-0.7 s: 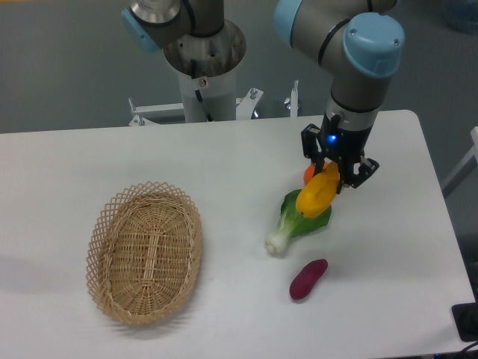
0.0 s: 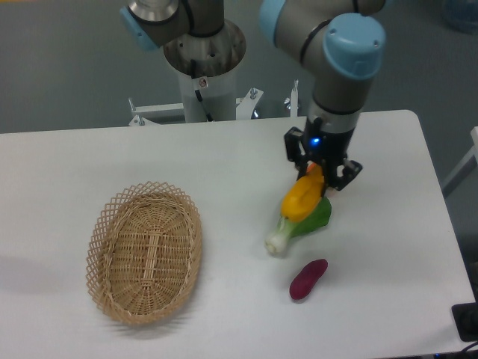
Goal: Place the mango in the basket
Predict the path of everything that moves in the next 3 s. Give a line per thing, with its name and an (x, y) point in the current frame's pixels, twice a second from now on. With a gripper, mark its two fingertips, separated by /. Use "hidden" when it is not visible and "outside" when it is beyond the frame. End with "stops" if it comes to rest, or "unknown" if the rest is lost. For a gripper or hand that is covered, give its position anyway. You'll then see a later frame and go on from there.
yellow mango: (303, 194) (235, 228) (194, 239) (153, 250) (136, 255) (138, 256) (140, 257)
gripper: (327, 190)/(305, 177) (258, 219)/(235, 209) (172, 249)/(152, 239) (150, 253)/(132, 241) (159, 256)/(126, 234) (206, 263)/(168, 245) (281, 241)/(240, 221)

